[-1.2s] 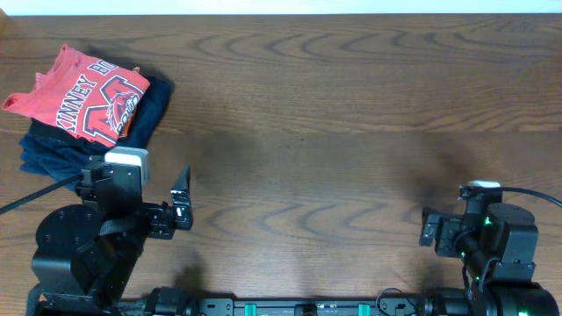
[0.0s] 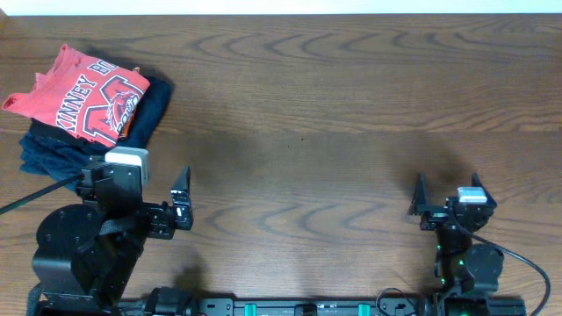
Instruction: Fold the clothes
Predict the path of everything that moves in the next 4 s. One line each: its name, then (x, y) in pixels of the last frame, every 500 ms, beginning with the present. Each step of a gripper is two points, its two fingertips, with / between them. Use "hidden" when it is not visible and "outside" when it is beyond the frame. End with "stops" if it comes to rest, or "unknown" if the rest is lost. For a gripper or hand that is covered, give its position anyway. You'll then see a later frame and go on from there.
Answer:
robot's left gripper: (128, 159)/(188, 166) (128, 159)/(188, 166) (128, 159)/(188, 166) (132, 189)/(188, 192) (154, 187)/(201, 188) (150, 179)/(197, 178) stops

